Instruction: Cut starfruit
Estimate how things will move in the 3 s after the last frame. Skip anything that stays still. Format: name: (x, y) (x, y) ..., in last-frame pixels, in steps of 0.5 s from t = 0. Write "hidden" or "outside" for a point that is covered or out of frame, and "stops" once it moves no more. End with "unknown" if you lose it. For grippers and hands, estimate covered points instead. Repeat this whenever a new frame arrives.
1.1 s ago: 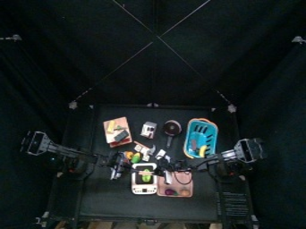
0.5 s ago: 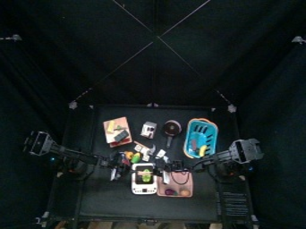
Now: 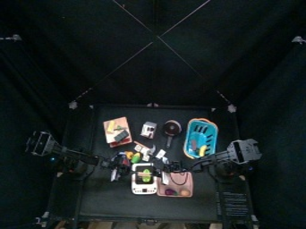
green starfruit half: (146, 178) (146, 178) (146, 178) (146, 178) (146, 179) (147, 188) (148, 201)

